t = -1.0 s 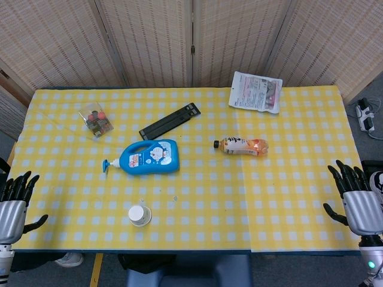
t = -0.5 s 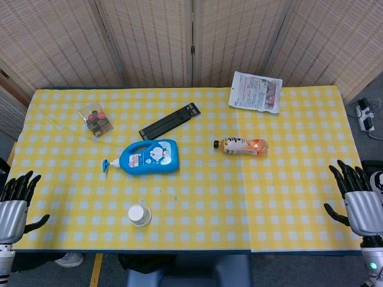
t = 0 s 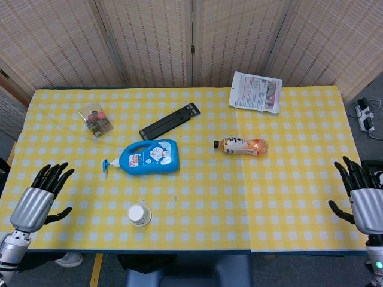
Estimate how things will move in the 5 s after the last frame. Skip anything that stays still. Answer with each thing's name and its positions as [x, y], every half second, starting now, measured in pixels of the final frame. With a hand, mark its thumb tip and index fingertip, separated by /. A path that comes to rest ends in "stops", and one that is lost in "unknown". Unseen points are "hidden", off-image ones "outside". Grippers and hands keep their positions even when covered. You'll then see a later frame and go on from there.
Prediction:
white paper cup: [140, 216] [140, 216] [140, 216] [140, 216] [140, 216] [140, 216] [138, 213] [131, 203] [118, 201] [116, 212] [119, 214]
left robot hand: [71, 208]/[74, 170] [108, 216]/[128, 188] [125, 222]/[146, 202] [129, 221]/[148, 204] [129, 220]/[146, 206] [130, 219]/[144, 207] [128, 217]/[142, 205] [119, 209]/[134, 195] [107, 208]/[120, 193] [106, 217]/[119, 203] [110, 219]/[123, 206]

